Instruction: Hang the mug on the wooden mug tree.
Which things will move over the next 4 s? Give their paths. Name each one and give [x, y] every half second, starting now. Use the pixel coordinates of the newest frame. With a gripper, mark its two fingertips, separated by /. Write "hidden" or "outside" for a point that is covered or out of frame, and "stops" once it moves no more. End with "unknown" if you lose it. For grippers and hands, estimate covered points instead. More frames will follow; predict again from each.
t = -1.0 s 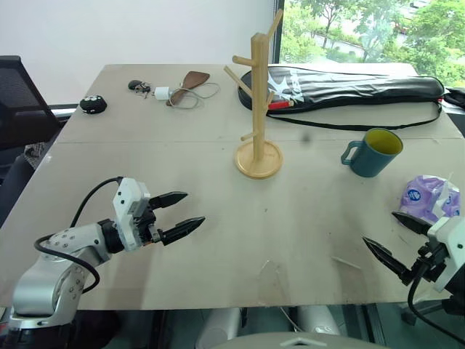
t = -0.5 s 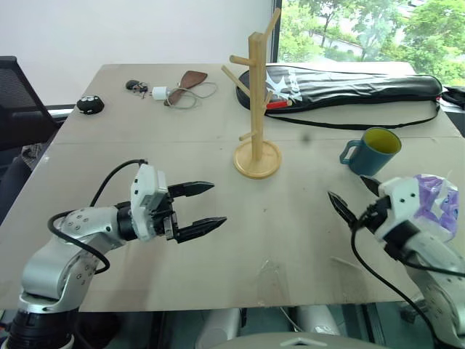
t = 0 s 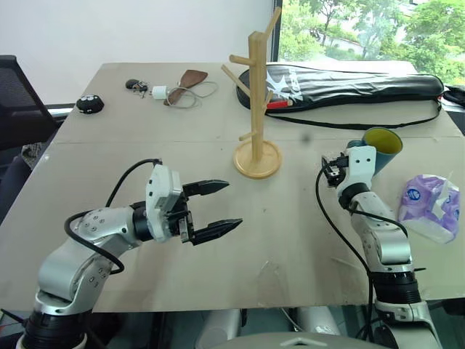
teal mug with yellow-green interior: [373, 152] [372, 151] [369, 148] [367, 147] [355, 133] [316, 88] [300, 93] [290, 92] [283, 89]
left gripper: [230, 183]/[243, 220] [236, 180]/[254, 218] [239, 179]/[259, 218] [232, 184]/[253, 221] [217, 175]/[236, 208] [208, 159]/[227, 191] [208, 167]/[226, 198] [206, 172]/[225, 202] [205, 174]/[225, 204]
right gripper: [323, 156]/[355, 151] [325, 154]/[359, 150] [335, 151]/[367, 149] [341, 151]/[372, 150] [327, 146]/[358, 139] [288, 124]/[313, 104] [278, 129]/[298, 108] [271, 127]/[289, 106] [266, 126]/[283, 104]

